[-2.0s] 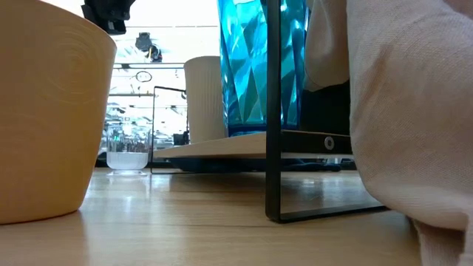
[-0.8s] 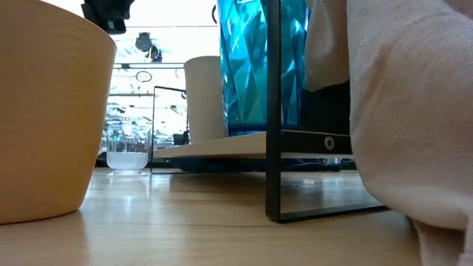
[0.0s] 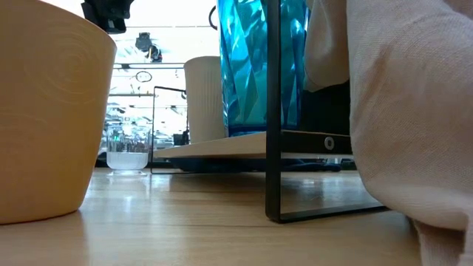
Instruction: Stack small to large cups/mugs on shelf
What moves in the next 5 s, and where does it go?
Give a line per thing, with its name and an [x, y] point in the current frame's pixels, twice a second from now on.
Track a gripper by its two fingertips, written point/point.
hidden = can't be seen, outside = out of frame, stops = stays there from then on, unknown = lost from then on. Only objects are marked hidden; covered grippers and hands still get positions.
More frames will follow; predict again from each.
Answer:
black robot gripper: outside outside outside outside outside [89, 92]/[100, 92] [67, 95]/[81, 95] [57, 96]/[75, 96] [38, 72]/[62, 72] [18, 41]/[48, 41] outside

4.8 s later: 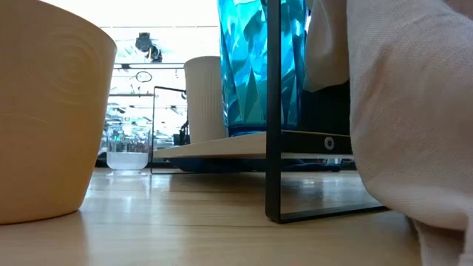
orange plastic cup: [46, 112] [46, 112] [46, 112] [46, 112] [46, 112] [46, 112] [46, 112] [46, 112] [46, 112] [44, 107] [42, 98]
black robot gripper: outside [18, 26]/[70, 33] [16, 29]/[67, 36] [18, 44]/[69, 52] [20, 55]/[72, 63] [23, 64]/[74, 71] [30, 69]/[72, 73] [38, 68]/[64, 72] [38, 60]/[52, 63] [39, 53]/[50, 56] [42, 50]/[52, 53]

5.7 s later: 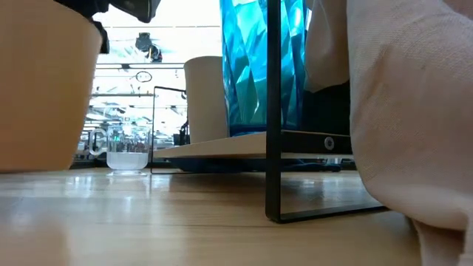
orange plastic cup: [38, 85] [88, 55] [118, 70] [163, 78] [193, 83] [189, 91] [184, 97] [184, 98] [183, 100] [183, 108] [186, 110]
black robot gripper: [46, 46]/[56, 48] [81, 33]/[89, 34] [111, 53]/[117, 54] [153, 65]/[160, 64] [179, 77]/[185, 75] [174, 87]/[180, 84] [169, 91]/[175, 89] [170, 92]/[176, 91] [170, 94]/[177, 93] [171, 99]/[177, 98] [172, 101]/[179, 100]

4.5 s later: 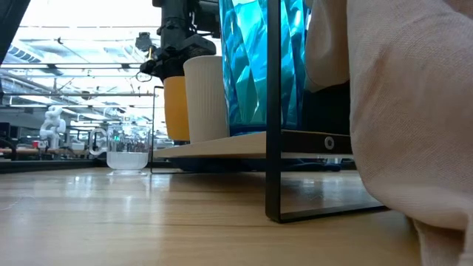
black robot gripper: [171, 99]/[177, 98] [172, 101]/[179, 100] [172, 102]/[180, 101] [170, 103]/[179, 102] [167, 105]/[178, 104] [165, 106]/[176, 106] [164, 108]/[180, 106] [175, 93]/[192, 91] [167, 75]/[177, 68] [144, 59]/[146, 50] [111, 85]/[104, 76]

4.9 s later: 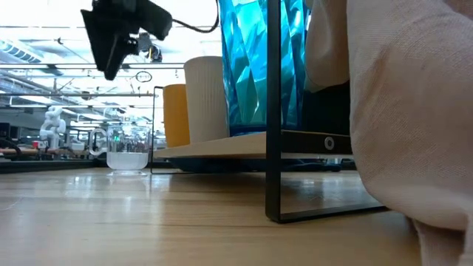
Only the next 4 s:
clear glass mug: [126, 149] [126, 149] [126, 149] [126, 149] [123, 147] [118, 142] [112, 137] [128, 92] [167, 49]
black robot gripper: [109, 80]/[102, 70] [123, 107]/[111, 100] [132, 120]/[119, 117] [129, 130]/[115, 127] [120, 133]/[107, 129] [115, 127]/[106, 124] [110, 121]/[105, 119] [127, 72]/[124, 69] [171, 28]/[167, 25]

